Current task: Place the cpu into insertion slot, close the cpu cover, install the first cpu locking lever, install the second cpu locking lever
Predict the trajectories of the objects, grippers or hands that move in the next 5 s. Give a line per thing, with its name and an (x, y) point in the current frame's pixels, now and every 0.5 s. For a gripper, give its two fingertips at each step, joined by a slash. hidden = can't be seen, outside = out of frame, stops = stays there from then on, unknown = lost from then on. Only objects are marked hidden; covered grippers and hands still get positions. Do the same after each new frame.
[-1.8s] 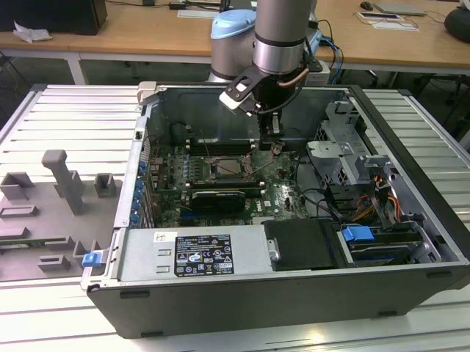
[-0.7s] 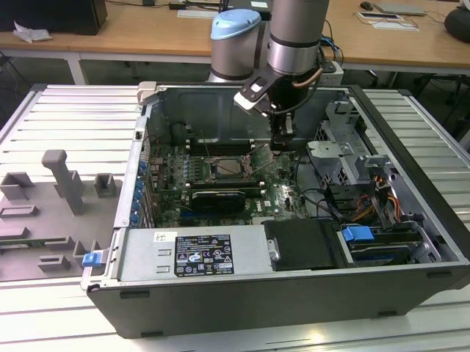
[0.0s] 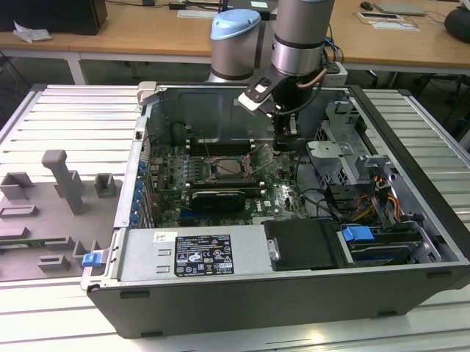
metal CPU socket cover: (258, 159) (258, 159) (258, 159) (256, 157) (254, 156) (252, 154) (251, 153) (250, 153) (248, 152) stops
gripper: (279, 150)/(279, 150) (281, 151)/(281, 151) (280, 154)/(280, 153) (277, 154)/(277, 153) (272, 153)/(272, 153) (268, 153)/(268, 153) (266, 153)/(266, 153) (264, 153)/(264, 153) (262, 153)/(262, 153) (259, 153)/(259, 153) (256, 153)/(256, 153)

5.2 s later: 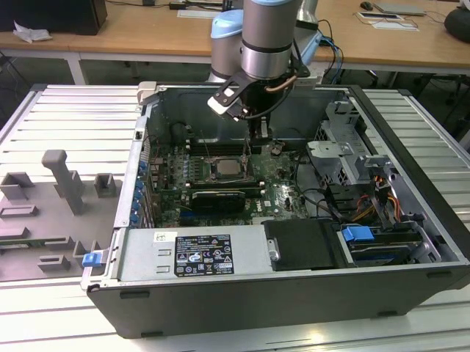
metal CPU socket cover: (245, 152) (234, 163) (229, 167) stops
gripper: (254, 153)/(254, 153) (249, 154)/(249, 153) (244, 155)/(244, 155) (241, 156)/(241, 155) (235, 156)/(235, 156) (231, 157)/(231, 156) (229, 157)/(229, 157) (228, 157)/(228, 157) (227, 153)/(227, 153) (228, 144)/(228, 144) (228, 143)/(227, 143)

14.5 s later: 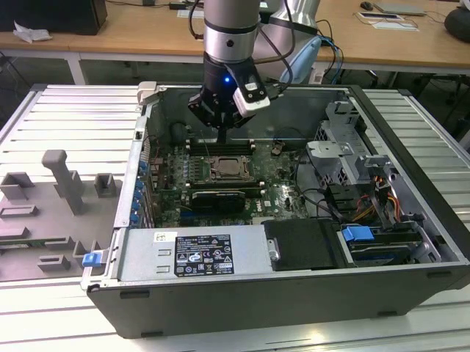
thin metal CPU locking lever: (206, 145) (206, 145) (206, 145) (206, 145) (206, 145) (206, 145) (208, 146) (214, 147) (220, 149) stops
gripper: (222, 143)/(222, 142) (221, 143)/(221, 143) (216, 143)/(216, 143) (206, 144)/(205, 144) (201, 145)/(200, 145) (197, 143)/(197, 143) (197, 140)/(196, 140) (203, 140)/(203, 140) (213, 141)/(213, 141) (221, 142)/(221, 142) (221, 141)/(221, 141)

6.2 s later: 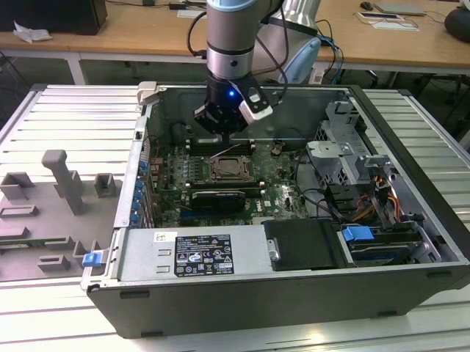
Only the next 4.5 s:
gripper: (225, 146)/(225, 146) (225, 146)/(225, 146) (225, 146)/(225, 146) (225, 147)/(225, 147) (226, 147)/(226, 147) (228, 147)/(228, 147) (231, 147)/(231, 147) (233, 148)/(233, 148) stops

